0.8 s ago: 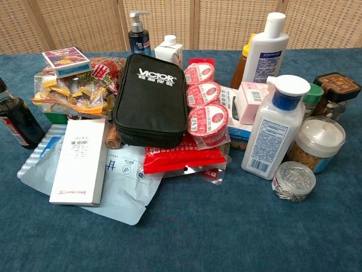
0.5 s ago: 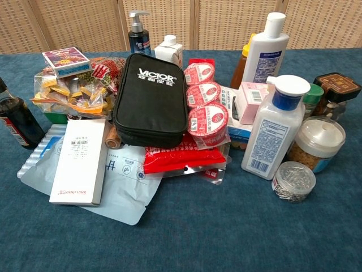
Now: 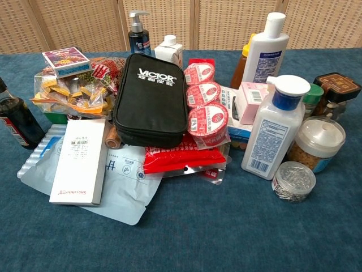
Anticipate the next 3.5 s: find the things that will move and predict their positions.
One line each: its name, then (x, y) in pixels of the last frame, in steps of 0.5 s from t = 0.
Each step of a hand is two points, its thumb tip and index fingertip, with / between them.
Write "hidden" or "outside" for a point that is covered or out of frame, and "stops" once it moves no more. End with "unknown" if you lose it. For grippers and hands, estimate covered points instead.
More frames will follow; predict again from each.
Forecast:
white pump bottle with blue collar: (274, 129) (274, 129) (274, 129) (274, 129) (273, 131) (285, 109) (291, 40) (282, 5)
pink carton box: (259, 104) (259, 104) (259, 104) (260, 104) (267, 110) (282, 127) (287, 129) (280, 147)
white-lidded jar of brown granules: (316, 145) (316, 145) (316, 145) (316, 145) (316, 145) (328, 149) (333, 149) (329, 143)
five-fingered robot hand: outside outside (305, 132)/(279, 64) (284, 135)/(268, 65) (276, 134)/(277, 72) (293, 102)/(303, 48) outside outside

